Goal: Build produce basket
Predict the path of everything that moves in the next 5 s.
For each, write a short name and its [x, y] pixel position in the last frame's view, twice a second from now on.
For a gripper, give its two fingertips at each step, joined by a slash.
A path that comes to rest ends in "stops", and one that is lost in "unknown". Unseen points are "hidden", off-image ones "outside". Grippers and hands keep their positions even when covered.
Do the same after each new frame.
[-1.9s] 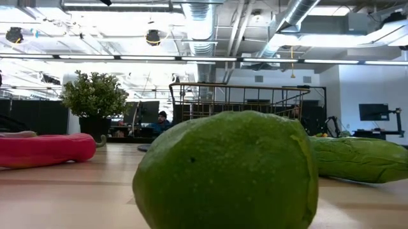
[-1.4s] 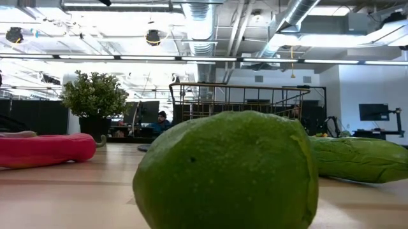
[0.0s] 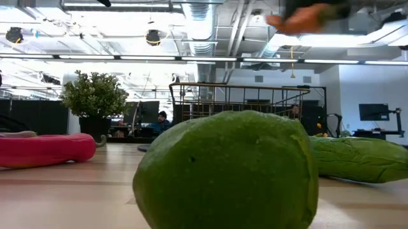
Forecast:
orange carrot: [302, 20] [263, 54] [253, 107] hidden hidden hidden hidden hidden hidden hidden hidden
robot's left gripper: [110, 7]/outside [109, 7]/outside [109, 7]/outside [109, 7]/outside [108, 8]/outside [103, 10]/outside [77, 50]/[89, 41] [2, 73]/[33, 65] outside outside outside
robot's right gripper: [282, 28]/[285, 31] [252, 56]/[254, 57] [248, 112]/[250, 112] [249, 128]/[250, 127] [249, 124]/[257, 124] [227, 69]/[235, 73] [219, 29]/[227, 36] [220, 26]/[227, 33] [218, 24]/[224, 32] [218, 22]/[223, 30] [216, 16]/[221, 24]

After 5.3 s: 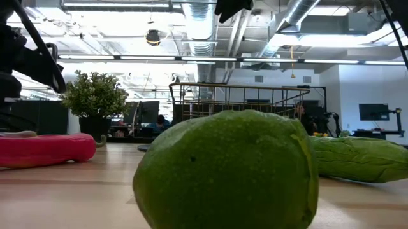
dark red sweet potato: [11, 141] [11, 141] [12, 141] [16, 137] [24, 128] [83, 62] [173, 24] [214, 61] [214, 105] [211, 110] [207, 116]
robot's left gripper: outside outside outside outside outside [95, 47]/[96, 47] [168, 28]/[169, 28] [212, 69]/[213, 69] [207, 108]/[207, 108] [197, 111]/[197, 111] [197, 111]/[197, 111]
robot's right gripper: [215, 16]/[220, 24] [215, 16]/[220, 23] [215, 16]/[220, 23] [215, 13]/[219, 21] [214, 8]/[218, 16] [218, 15]/[221, 19] outside outside outside outside outside

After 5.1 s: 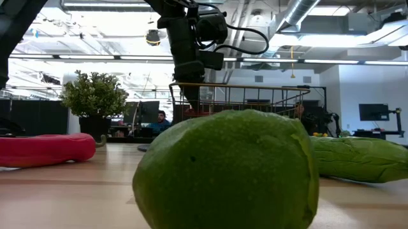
green cucumber: [335, 159] [335, 159] [335, 159] [335, 159] [335, 159] [335, 159] [332, 156] [310, 117] [280, 56] [255, 22] [246, 67]
robot's left gripper: [197, 111]/[197, 111] [198, 84]/[199, 82] [134, 12]/[137, 10] outside [89, 11]/[92, 9] stops
robot's right gripper: outside outside outside outside [284, 42]/[288, 45] [270, 99]/[298, 107] [293, 168]/[316, 159] [302, 169]/[311, 167] [257, 59]/[266, 66] [240, 18]/[246, 23] [234, 76]/[239, 77]

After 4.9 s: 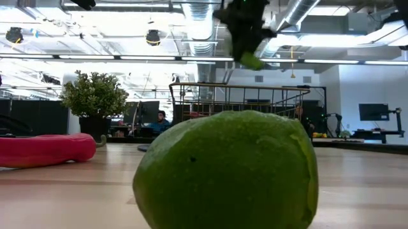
green cucumber: [249, 59] [236, 96] [237, 107] [241, 114] [243, 118] [244, 119] [244, 119] [244, 119] [245, 119] [251, 120] [251, 120]
robot's left gripper: [91, 11]/[94, 7] [91, 11]/[94, 8] [90, 11]/[94, 8] [90, 11]/[93, 8] [90, 11]/[93, 8] [90, 11]/[93, 8] [87, 29]/[92, 25] [62, 65]/[70, 60] [43, 99]/[56, 94] [6, 142]/[29, 139] [30, 144]/[54, 140]
robot's right gripper: [235, 62]/[241, 64] [231, 112]/[237, 112] [233, 112]/[238, 112] [249, 127]/[253, 126] [244, 129]/[253, 127] [242, 102]/[252, 101] [227, 30]/[239, 40] outside outside/[254, 0] [242, 6]/[246, 14] [245, 6]/[249, 14]

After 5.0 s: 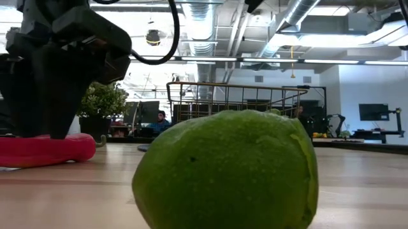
red chili pepper: [42, 150] [43, 150] [91, 62] hidden hidden hidden hidden hidden hidden [254, 39] [251, 61]
robot's left gripper: [30, 144]/[54, 140] [25, 166]/[37, 163] [90, 88]/[91, 87] outside outside outside outside outside outside outside outside
robot's right gripper: [245, 6]/[249, 14] [245, 4]/[248, 13] [245, 1]/[249, 11] outside outside outside outside outside outside [215, 26]/[219, 29] [228, 68]/[231, 68]

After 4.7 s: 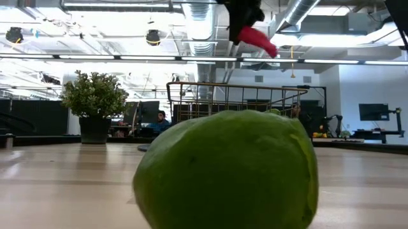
red chili pepper: [254, 39] [249, 76] [247, 99] [249, 101] [250, 100] [251, 100] [256, 92] [258, 84] [255, 93] [258, 106] hidden
robot's right gripper: [231, 45]/[235, 47] [227, 87]/[230, 87] [226, 108]/[229, 108] [232, 109]/[235, 109] [232, 108]/[234, 109] [228, 107]/[231, 108] [235, 106]/[237, 108] [234, 82]/[236, 84] [241, 104]/[244, 105] [243, 116]/[246, 119] [235, 117]/[239, 119]

